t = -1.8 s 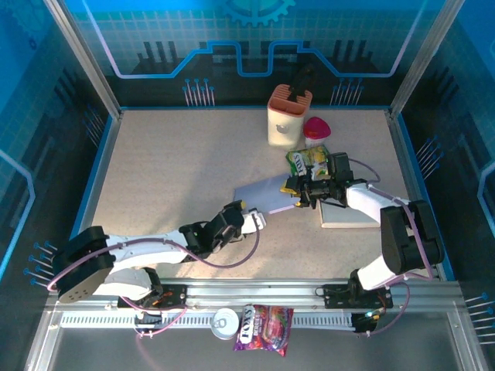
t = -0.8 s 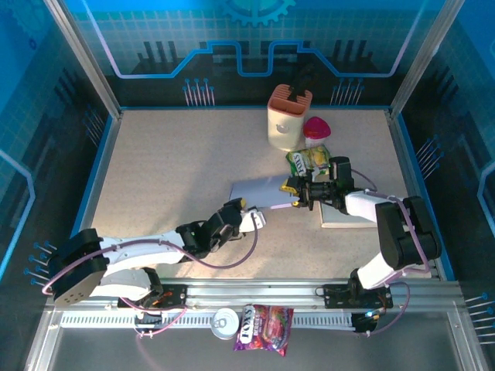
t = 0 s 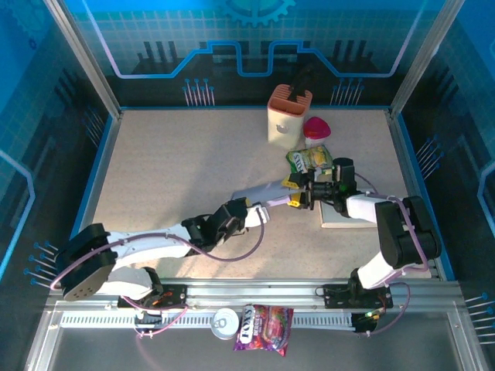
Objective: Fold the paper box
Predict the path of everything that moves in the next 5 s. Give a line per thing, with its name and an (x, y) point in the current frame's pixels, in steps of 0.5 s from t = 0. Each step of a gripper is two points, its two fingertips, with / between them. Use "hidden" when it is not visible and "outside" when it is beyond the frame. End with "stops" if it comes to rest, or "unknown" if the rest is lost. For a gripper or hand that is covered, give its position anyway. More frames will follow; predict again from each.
lavender paper box: (263, 199) (259, 206) (258, 211) (258, 213) (258, 214) (258, 213) (259, 215) (259, 217) (257, 221) stops
robot's left gripper: (248, 202)/(250, 209) (246, 212)/(250, 219) (245, 216)/(249, 222) (247, 213)/(251, 219) (246, 211)/(251, 220) (242, 211)/(248, 222) (243, 212)/(247, 220) (242, 218)/(245, 225) stops
robot's right gripper: (282, 184)/(283, 196) (311, 174)/(314, 186) (286, 209)/(296, 218) (278, 201)/(288, 210) (276, 197)/(282, 204) (279, 200)/(283, 205) (279, 196)/(286, 204) (294, 174)/(303, 175) (286, 193)/(294, 190) (284, 198)/(291, 196) (285, 200)/(290, 198)

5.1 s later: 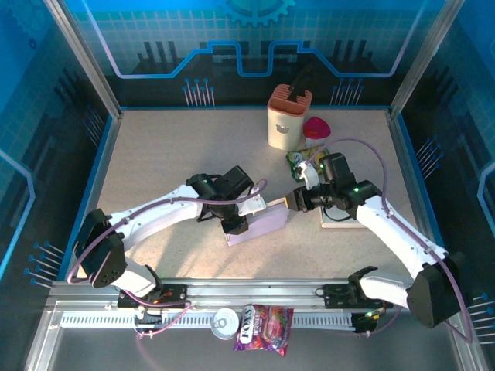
robot's left gripper: (240, 221)/(243, 228) (240, 221)/(243, 228) (240, 221)/(243, 228) (240, 220)/(243, 228) (239, 219)/(243, 228) (240, 219)/(242, 227) (240, 219)/(243, 226) (241, 218)/(244, 226) (241, 217)/(244, 226) (240, 205)/(247, 218) (222, 196)/(234, 204)

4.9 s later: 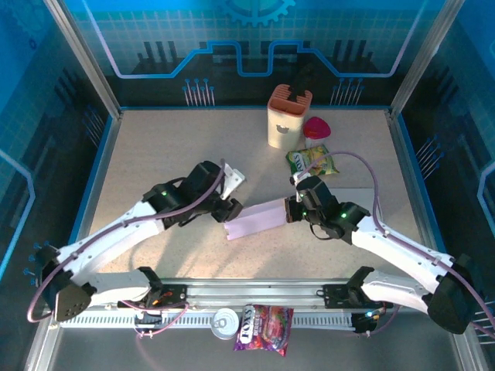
robot's left gripper: (227, 194)/(239, 206) (210, 216)/(220, 222) (214, 221)/(221, 224) (219, 220)/(223, 222) (221, 218)/(224, 219) (224, 217)/(224, 217) stops

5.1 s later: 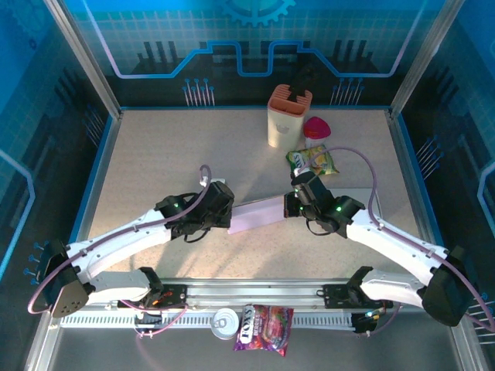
robot's left gripper: (224, 213)/(225, 213) (229, 213)/(229, 213) (230, 214)/(230, 214) (230, 214)/(230, 214) (229, 213)/(229, 213) (229, 213)/(230, 213) (222, 211)/(235, 212) (214, 214)/(226, 211) (219, 215)/(228, 212) (224, 211)/(226, 210) (232, 223)/(233, 223)
robot's right gripper: (287, 200)/(288, 200) (287, 204)/(299, 211) (287, 193)/(291, 208) (289, 190)/(291, 204) (289, 194)/(293, 213) (286, 195)/(288, 206) (284, 195)/(285, 201) (284, 196)/(284, 200) (283, 195)/(283, 199) (281, 194)/(282, 197) (289, 208)/(291, 212)

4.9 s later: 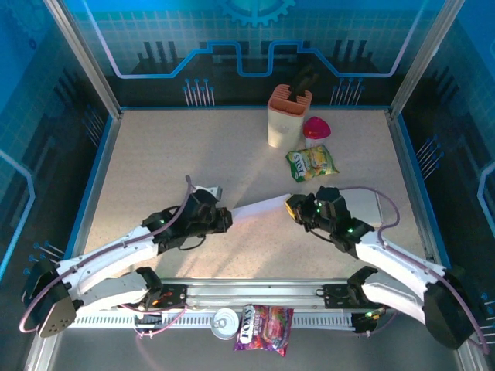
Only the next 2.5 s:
robot's left gripper: (230, 218)/(231, 218) (228, 239)/(232, 239) (191, 204)/(212, 196) (150, 200)/(177, 188) (149, 187)/(177, 183) (157, 178)/(183, 176)
robot's right gripper: (286, 202)/(288, 205) (290, 230)/(297, 239) (303, 197)/(324, 201) (336, 194)/(364, 200) (329, 181)/(357, 182) (324, 179)/(352, 178)

